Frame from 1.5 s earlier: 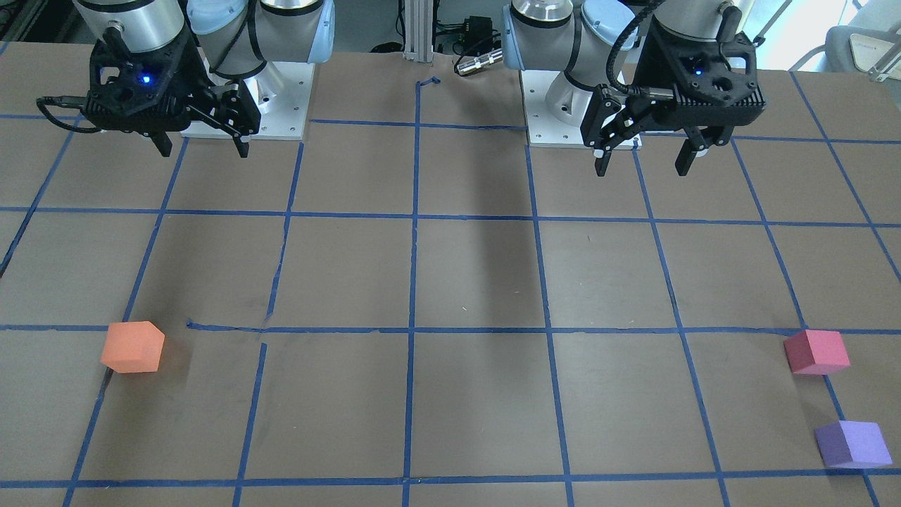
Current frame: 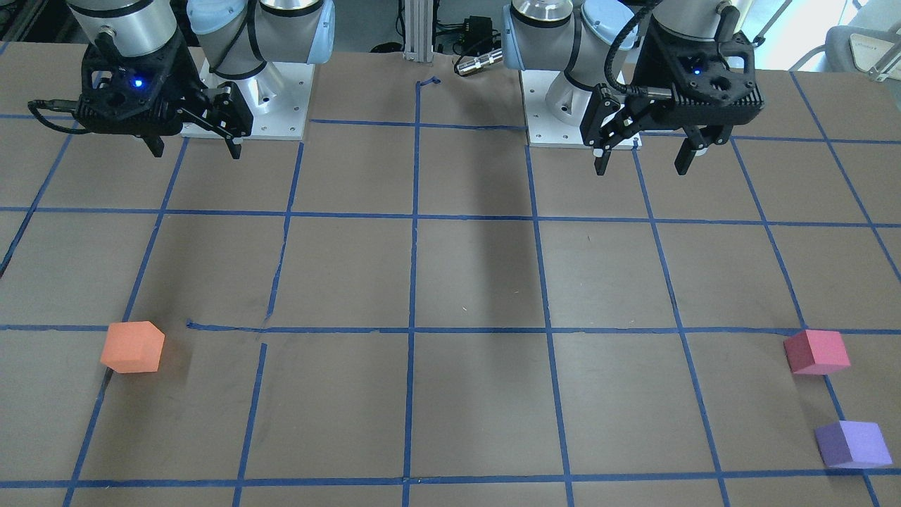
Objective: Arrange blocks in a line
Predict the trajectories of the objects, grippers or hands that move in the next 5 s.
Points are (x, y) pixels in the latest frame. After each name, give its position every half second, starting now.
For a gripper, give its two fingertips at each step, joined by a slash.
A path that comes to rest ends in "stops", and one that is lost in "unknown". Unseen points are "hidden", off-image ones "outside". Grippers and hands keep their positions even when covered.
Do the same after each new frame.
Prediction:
orange block: (132, 346) (132, 346) (132, 346) (132, 346) (132, 346) (132, 346) (132, 346) (132, 347) (154, 349) (237, 354) (316, 359)
robot's right gripper: (233, 154)/(163, 152) (222, 157)/(150, 152) (165, 200)/(88, 186) (131, 272)/(58, 257) (134, 325)/(73, 316) (139, 336)/(81, 328) (153, 340)/(95, 338) (159, 340)/(110, 339) (147, 341)/(112, 340) (188, 340)/(152, 337) (330, 350)/(297, 343)

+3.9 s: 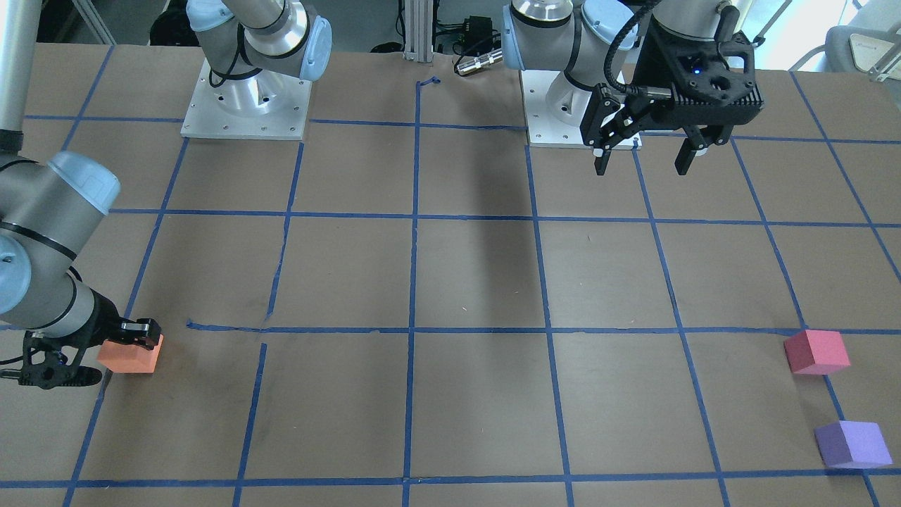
orange block: (131, 348) (213, 353) (296, 358) (347, 360) (391, 361) (424, 362) (432, 363) (441, 363) stops
robot's left gripper: (675, 171)/(601, 172) (674, 171)/(601, 172) (675, 171)/(601, 172) (675, 171)/(601, 172) (674, 171)/(601, 172) (672, 172)/(599, 172) (671, 172)/(599, 172) (669, 176)/(597, 176) (659, 214)/(589, 214) (640, 277)/(573, 276) (587, 326)/(524, 327)
robot's right gripper: (150, 341)/(116, 340) (162, 338)/(126, 335) (290, 347)/(256, 341) (399, 353)/(367, 347) (434, 351)/(403, 348) (445, 350)/(414, 348) (462, 356)/(415, 357) (453, 342)/(397, 343) (376, 300)/(310, 298) (273, 258)/(200, 263) (239, 249)/(164, 250)

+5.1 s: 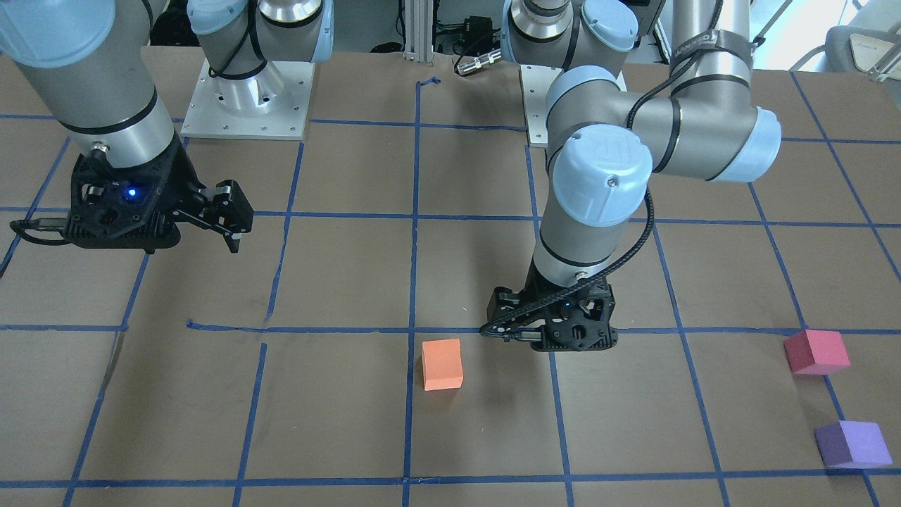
orange block: (442, 363) (442, 363) (442, 363) (442, 364) (442, 365) (470, 377) (503, 390) (603, 397) (809, 394) (861, 392) (857, 392)
robot's left gripper: (572, 332)/(510, 334) (495, 359)/(436, 363) (463, 366)/(407, 370) (465, 370)/(411, 373) (469, 365)/(417, 367) (458, 365)/(429, 367) (492, 380)/(462, 384) (648, 402)/(617, 406) (837, 394)/(803, 394) outside/(868, 400) (876, 396)/(846, 397)
robot's right gripper: (233, 245)/(157, 245) (228, 202)/(153, 200) (238, 186)/(166, 185) (243, 178)/(172, 178) (251, 177)/(181, 178) stops

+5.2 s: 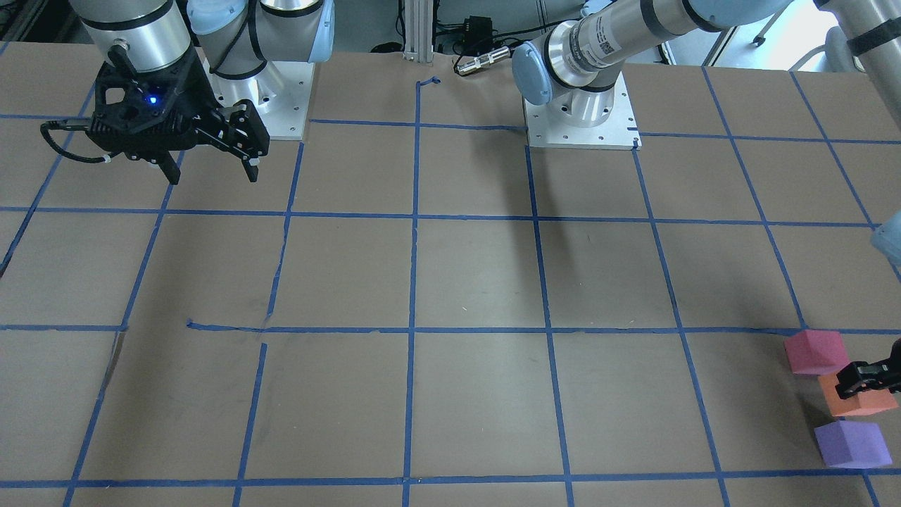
orange block: (856, 392) (846, 391) (836, 390) stops
robot's left gripper: (868, 392)/(839, 393) (864, 391)/(836, 392) (849, 393)/(822, 393) (843, 395)/(816, 395) (846, 399)/(818, 398) (848, 401)/(820, 400) (846, 400)/(818, 399) (861, 399)/(810, 397) (897, 396)/(838, 394) outside/(882, 346) outside/(881, 210)

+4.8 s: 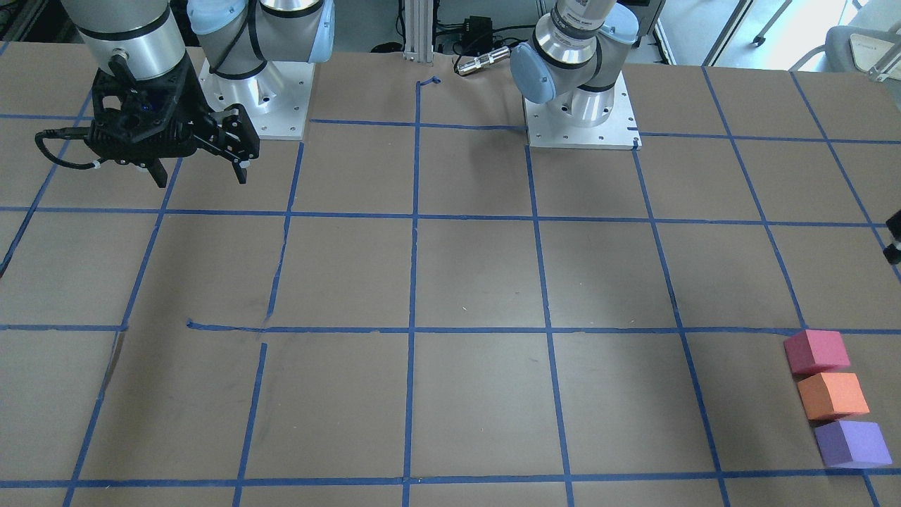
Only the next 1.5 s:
robot's left gripper: outside/(890, 255) outside/(839, 177) (767, 184)/(693, 184) (645, 178)/(576, 184)

